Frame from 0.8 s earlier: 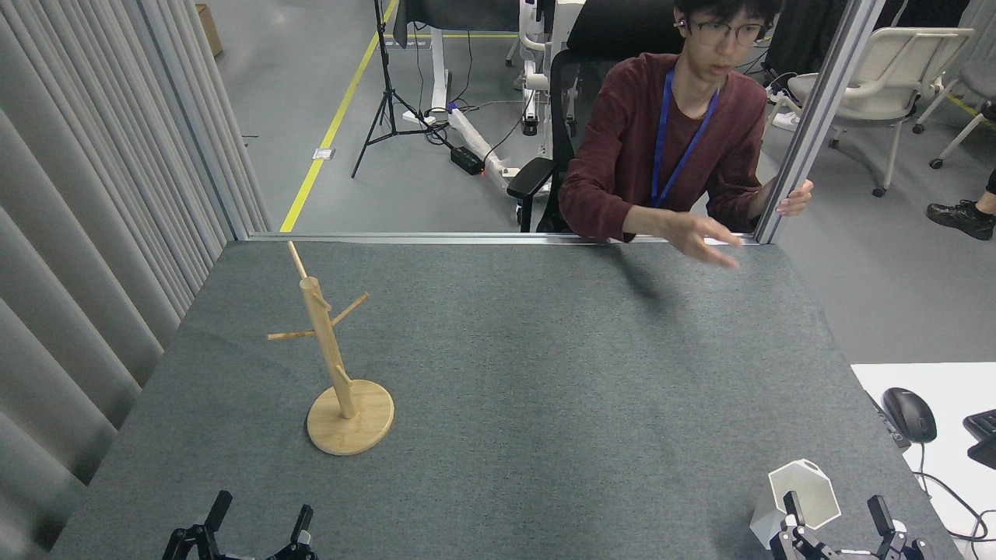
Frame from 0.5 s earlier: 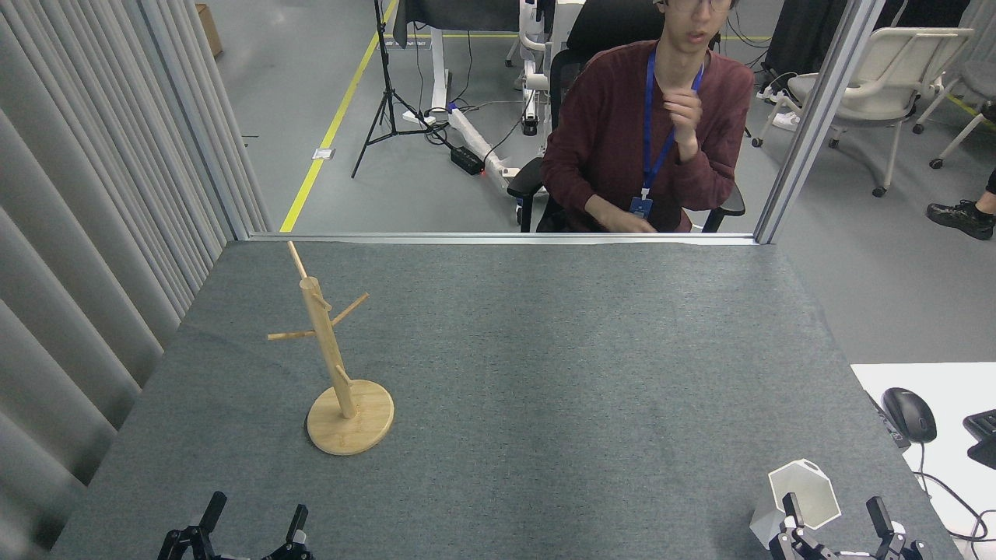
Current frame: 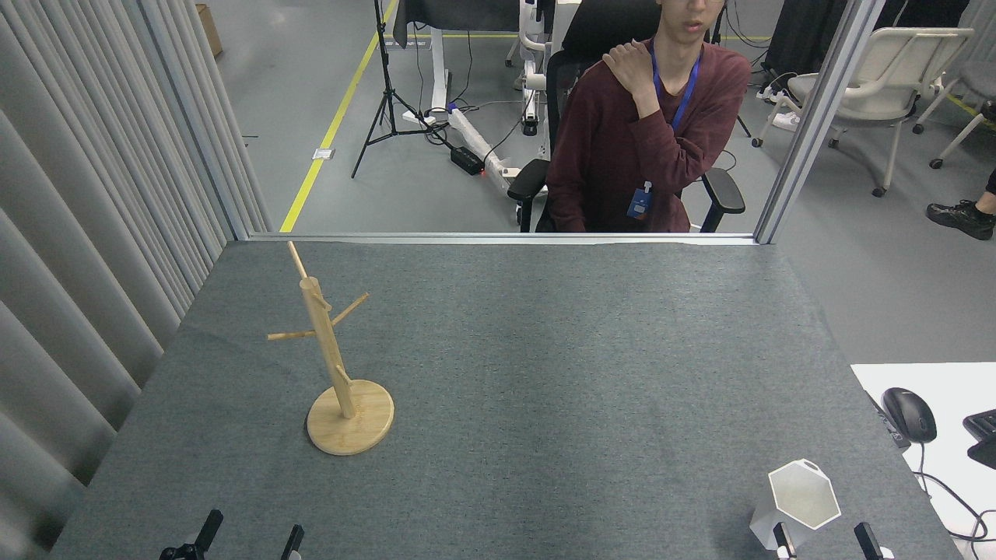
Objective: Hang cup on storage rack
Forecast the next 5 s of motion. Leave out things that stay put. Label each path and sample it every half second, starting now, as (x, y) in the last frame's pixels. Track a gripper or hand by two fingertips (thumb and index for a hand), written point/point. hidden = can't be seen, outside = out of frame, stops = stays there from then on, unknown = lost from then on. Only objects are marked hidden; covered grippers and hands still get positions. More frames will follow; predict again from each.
white hexagonal cup: (795, 504) (795, 504) (797, 504) (790, 459) (586, 426) (497, 462) (476, 474) (462, 489) (457, 481) (457, 486) (364, 471)
hand on the left: outside (538, 176)/(534, 187) (536, 187)/(509, 196) (547, 185)/(516, 178) stops
hand on the right: (643, 45)/(621, 45) (655, 37)/(638, 32) (658, 33)/(645, 26) (654, 29)/(642, 24) (630, 25)/(615, 20) (596, 31)/(582, 24) (602, 30)/(586, 32) stops
robot's left gripper: (223, 508)/(297, 520) (225, 519)/(299, 534) (219, 518)/(293, 531) (259, 515)/(330, 537) (405, 527)/outside (435, 502)/(493, 549) (441, 478)/(501, 524) (462, 469)/(492, 492) (475, 468)/(489, 479) (471, 471)/(486, 482) (409, 462)/(425, 471)
robot's right gripper: (854, 522)/(779, 525) (842, 527)/(771, 526) (825, 505)/(761, 504) (807, 466)/(771, 466) (587, 425)/(555, 438) (504, 457)/(471, 477) (484, 470)/(451, 492) (469, 487)/(436, 510) (497, 484)/(425, 534) (502, 463)/(425, 514) (686, 379)/(614, 376)

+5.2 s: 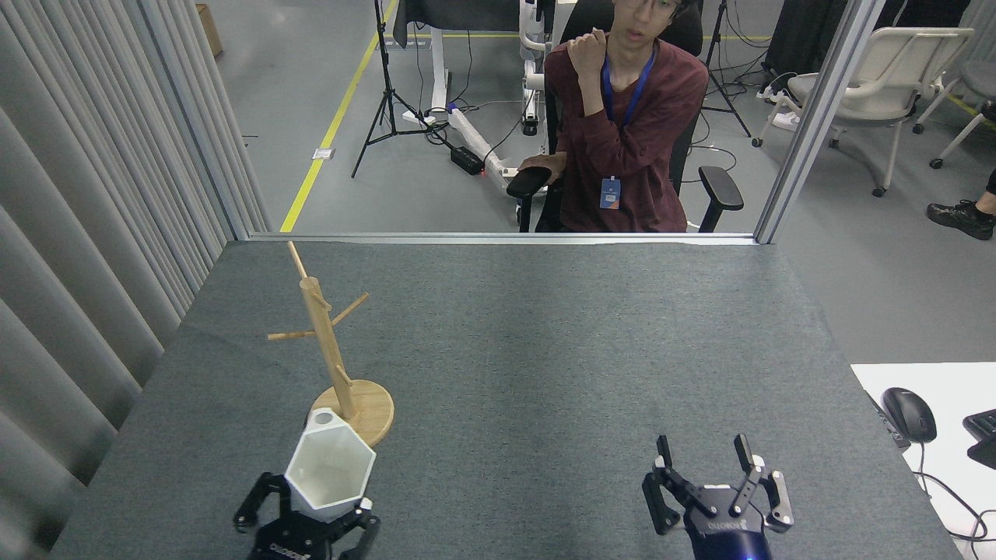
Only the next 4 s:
white hexagonal cup: (328, 465) (291, 389) (292, 368) (264, 373) (261, 364) (272, 362) (271, 365) (287, 373) (291, 372)
robot's left gripper: (343, 452)/(359, 458) (288, 376)/(305, 382) (288, 359)/(306, 364) (260, 366)/(279, 371) (256, 357)/(277, 362) (257, 355)/(293, 366) (242, 355)/(308, 376) (217, 407)/(286, 428) (158, 491)/(236, 502)
robot's right gripper: (733, 433)/(662, 437) (740, 473)/(670, 479) (740, 474)/(670, 480) (739, 474)/(668, 480) (738, 474)/(668, 480) (738, 476)/(668, 482) (734, 478)/(665, 483) (733, 477)/(664, 482) (750, 502)/(678, 509)

